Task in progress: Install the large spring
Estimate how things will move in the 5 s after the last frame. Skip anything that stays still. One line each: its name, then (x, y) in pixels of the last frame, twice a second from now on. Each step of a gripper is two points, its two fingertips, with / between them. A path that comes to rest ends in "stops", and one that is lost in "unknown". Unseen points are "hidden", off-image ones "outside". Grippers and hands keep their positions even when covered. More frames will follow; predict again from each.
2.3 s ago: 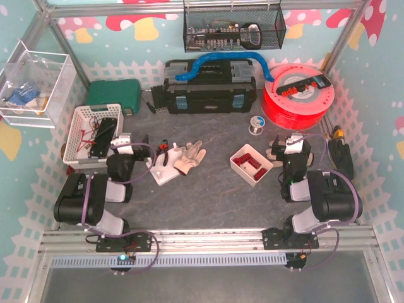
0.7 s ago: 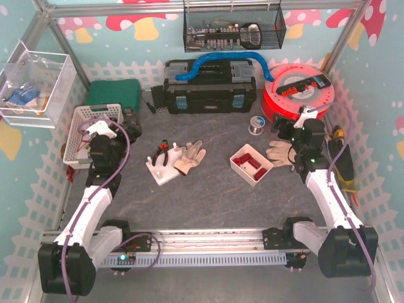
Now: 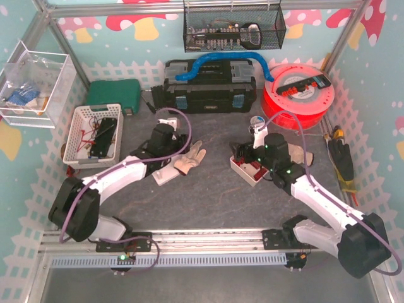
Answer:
beige work glove: (190, 157) (190, 157) (190, 157) (190, 157) (190, 155) (190, 152) (191, 151) (193, 143) (200, 132) (208, 131) (208, 136)
robot's left gripper: (179, 138)/(191, 138) (182, 148)/(192, 149) (181, 152)/(190, 153) (182, 155)/(188, 155) (184, 150)/(188, 150) (184, 151)/(187, 151) (184, 150)/(187, 150) (185, 147)/(187, 147) (198, 121)/(199, 121) (203, 122)/(212, 122) (178, 126)/(185, 125)

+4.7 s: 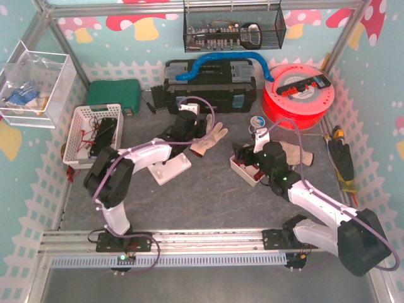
orange and black pliers: (162, 153) (162, 153) (162, 153) (162, 153) (160, 135) (154, 130) hidden hidden (150, 129) stops
robot's left gripper: (195, 121)/(206, 122) (163, 137)/(170, 136) (162, 149)/(170, 148) (164, 154)/(169, 153) (163, 138)/(166, 138) (154, 131)/(157, 130) (146, 122)/(158, 118) (173, 129)/(194, 130) (178, 139)/(199, 142) (176, 136)/(197, 140) (174, 135)/(196, 139)
robot's right gripper: (233, 144)/(255, 139) (233, 144)/(255, 139) (234, 144)/(256, 139) (235, 144)/(256, 139) (235, 143)/(257, 139) (235, 143)/(257, 139) (235, 145)/(257, 141) (237, 143)/(251, 141) (235, 153)/(246, 151) stops

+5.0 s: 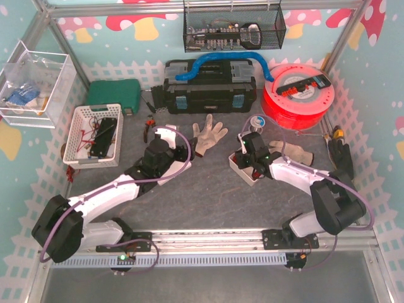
large red spring: (237, 161) (237, 161) hidden (233, 158) hidden hidden hidden (225, 150) (213, 156) (208, 156) (207, 155)
red spring: (258, 174) (258, 174) (254, 174) (251, 172) stops
robot's left gripper: (174, 135)/(196, 139) (174, 135)/(196, 139) (174, 135)/(196, 139) (174, 135)/(196, 139) (174, 135)/(196, 139) (174, 135)/(196, 139) (175, 136)/(197, 140) (200, 157)/(209, 167) (206, 154)/(215, 167) (207, 152)/(214, 162) (207, 153)/(212, 159)
robot's right gripper: (237, 156)/(246, 153) (236, 154)/(245, 151) (231, 156)/(241, 153) (234, 155)/(242, 152) (230, 155)/(240, 152) (228, 156)/(239, 153) (233, 156)/(239, 154) (230, 147)/(235, 145) (208, 155)/(212, 151) (203, 157)/(208, 154) (201, 158)/(207, 153)

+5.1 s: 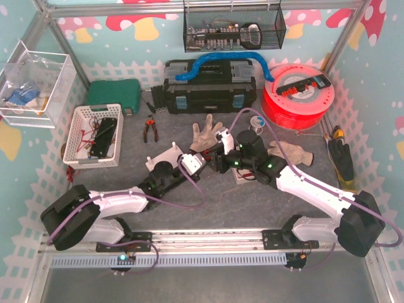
large red spring: (206, 155) (208, 155) hidden hidden (205, 157) (203, 155) (195, 151) (185, 148) (182, 149) (183, 151) (184, 154)
robot's left gripper: (207, 152)/(212, 159) (208, 152)/(213, 158) (209, 149)/(216, 157) (208, 150)/(216, 158) (202, 151)/(211, 160) (205, 155)/(208, 159) (198, 154)/(202, 158) (182, 149)/(187, 151) (181, 150)/(186, 151) (182, 151)/(187, 153) (183, 154)/(189, 155)
robot's right gripper: (200, 158)/(206, 153) (204, 155)/(207, 153) (203, 152)/(208, 149) (204, 153)/(208, 149) (202, 154)/(206, 151) (199, 155)/(206, 150) (201, 145)/(220, 136) (225, 137)/(250, 133) (229, 138)/(253, 133) stops

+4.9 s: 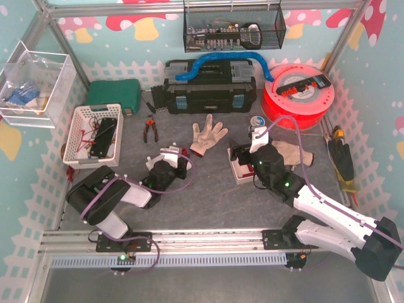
large red spring: (251, 165) (251, 165) (251, 165) (251, 165) (251, 165) (251, 165) (251, 165) hidden hidden hidden (236, 139)
robot's left gripper: (183, 154)/(189, 155) (181, 153)/(191, 156) (178, 134)/(198, 141) (179, 146)/(200, 155) (170, 147)/(192, 154) (166, 146)/(188, 153) (166, 146)/(188, 153) (165, 145)/(187, 153) (165, 145)/(187, 153) (164, 146)/(186, 152) (172, 148)/(187, 151)
robot's right gripper: (230, 139)/(255, 134) (229, 139)/(254, 134) (233, 146)/(254, 143) (241, 148)/(253, 141) (242, 153)/(250, 143) (236, 150)/(245, 147) (242, 163)/(250, 161) (244, 167)/(254, 165) (245, 166)/(251, 164) (246, 154)/(252, 153) (233, 144)/(239, 141)

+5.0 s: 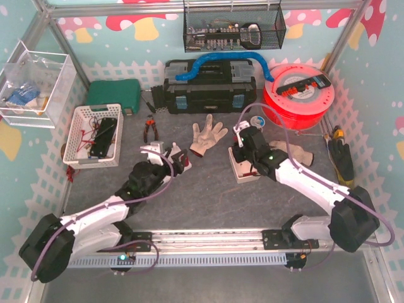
large red spring: (237, 138) (209, 152) (205, 154) (201, 156) (199, 153) hidden hidden hidden hidden (176, 146) hidden
robot's left gripper: (171, 149)/(186, 151) (190, 150)/(198, 152) (200, 153)/(207, 154) (205, 154)/(208, 154) (202, 151)/(206, 151) (179, 130)/(184, 130) (168, 134)/(174, 134) (171, 136)/(176, 136) (173, 139)/(178, 139) (173, 137)/(183, 137) (172, 136)/(192, 137)
robot's right gripper: (235, 144)/(241, 141) (208, 156)/(212, 150) (204, 158)/(208, 152) (203, 160)/(207, 154) (200, 161)/(209, 148) (221, 155)/(244, 143) (232, 153)/(257, 145) (233, 152)/(259, 145) (234, 151)/(260, 145) (236, 151)/(261, 145) (248, 135)/(273, 131)

